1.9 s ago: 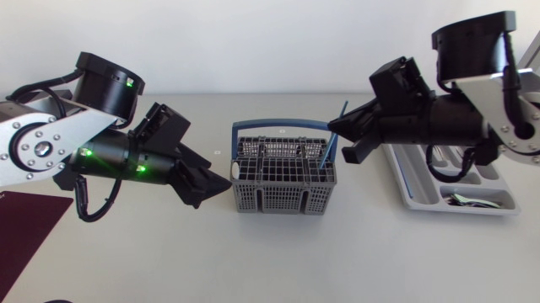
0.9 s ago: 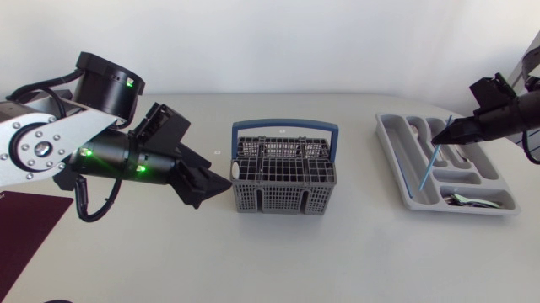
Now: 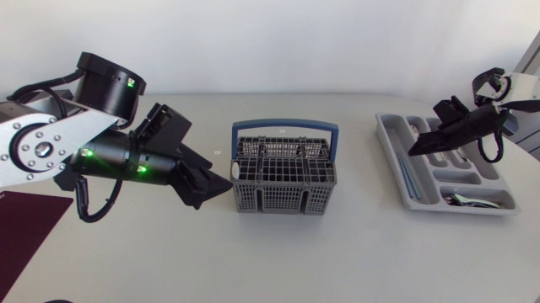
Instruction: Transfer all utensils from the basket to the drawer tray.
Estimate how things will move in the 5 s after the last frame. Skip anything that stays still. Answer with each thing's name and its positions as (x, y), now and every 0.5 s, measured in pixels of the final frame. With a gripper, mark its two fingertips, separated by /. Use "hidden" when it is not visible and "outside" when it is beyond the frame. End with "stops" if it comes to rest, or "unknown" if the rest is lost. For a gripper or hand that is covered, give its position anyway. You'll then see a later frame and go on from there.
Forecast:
white plastic utensil: (239, 181) (239, 181) (239, 181) hidden hidden hidden hidden hidden (241, 167) (237, 157) (259, 134)
robot's left gripper: (212, 165)/(233, 188) (206, 167)/(228, 189) (209, 165)/(230, 188) (206, 171)/(225, 196) (206, 178)/(223, 205) stops
robot's right gripper: (407, 156)/(417, 154) (367, 143)/(379, 132) (292, 176)/(304, 161) (235, 175)/(251, 162) (230, 175)/(240, 169) (235, 173)/(236, 172) (234, 165)/(234, 165) (232, 158)/(232, 158) (235, 151)/(235, 151) (229, 140)/(229, 140) (255, 99)/(255, 99)

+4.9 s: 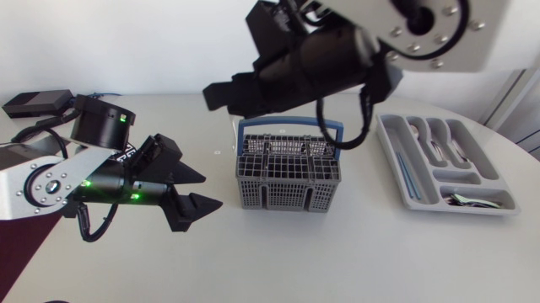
white plastic utensil: (234, 130) (359, 149) (472, 167) (485, 194) (481, 203) (481, 203) (481, 203) hidden hidden hidden hidden
robot's left gripper: (206, 178)/(223, 206) (206, 181)/(223, 209) (204, 182)/(221, 212) (204, 185)/(221, 216) (205, 185)/(222, 216) (206, 181)/(224, 209) (205, 179)/(225, 203) (201, 173)/(222, 196) (200, 171)/(222, 194) (158, 163)/(188, 189) (113, 174)/(151, 198)
robot's right gripper: (232, 110)/(232, 110) (365, 132)/(365, 132) (478, 156)/(478, 156) (495, 180)/(496, 180) (468, 198)/(491, 189) (426, 173)/(459, 159) (361, 187)/(390, 170) (341, 193)/(369, 180) (335, 185)/(365, 172) (375, 170)/(414, 155) (413, 177)/(460, 164)

